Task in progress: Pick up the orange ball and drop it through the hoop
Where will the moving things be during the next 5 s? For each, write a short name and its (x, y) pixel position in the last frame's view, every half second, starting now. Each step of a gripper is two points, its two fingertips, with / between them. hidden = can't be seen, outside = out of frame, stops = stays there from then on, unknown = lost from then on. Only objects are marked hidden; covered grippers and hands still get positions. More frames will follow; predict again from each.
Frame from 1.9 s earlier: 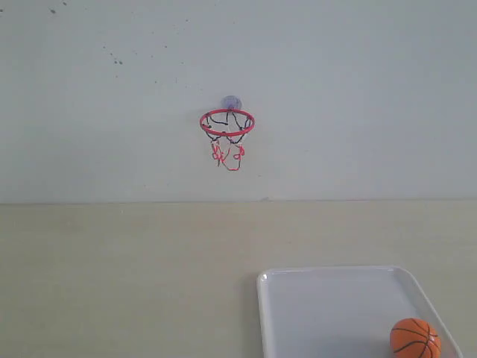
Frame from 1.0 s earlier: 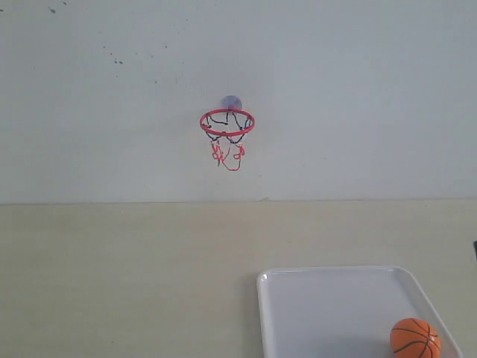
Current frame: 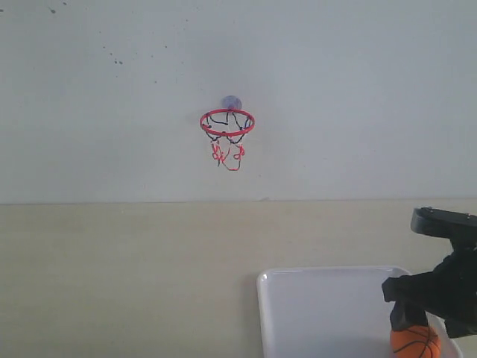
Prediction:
small orange basketball: (415, 342) (399, 348) (399, 348) (391, 351) (380, 308) (340, 187) (281, 124) (250, 95) (237, 80) (233, 74) (223, 114)
robot's right gripper: (394, 317)/(448, 325) (377, 332)/(428, 336) (376, 333)/(426, 335) (372, 339)/(411, 339) (365, 324)/(403, 326) (337, 178)/(372, 180) (262, 111)/(294, 110) (249, 91)/(280, 92) (226, 80)/(259, 81) (221, 74)/(252, 76) (216, 72)/(247, 73)

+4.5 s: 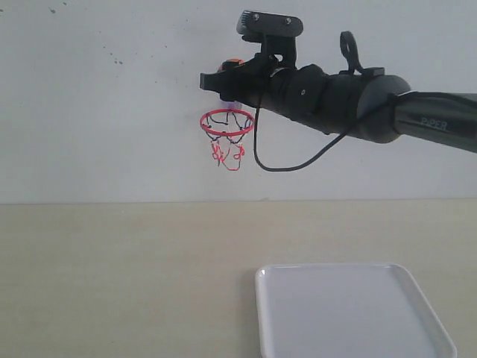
small orange basketball: (233, 74) (223, 114) (214, 154) (205, 195) (172, 209) (149, 227) (151, 248) (177, 257) (200, 254) (206, 245) (202, 243)
robot's right gripper: (221, 74)/(252, 76) (216, 72)/(247, 73) (212, 71)/(251, 70) (210, 77)/(248, 76) (204, 134)/(242, 131) (233, 187)/(240, 186) (292, 254)/(292, 254) (328, 354)/(328, 354) (351, 321)/(352, 322) outside outside

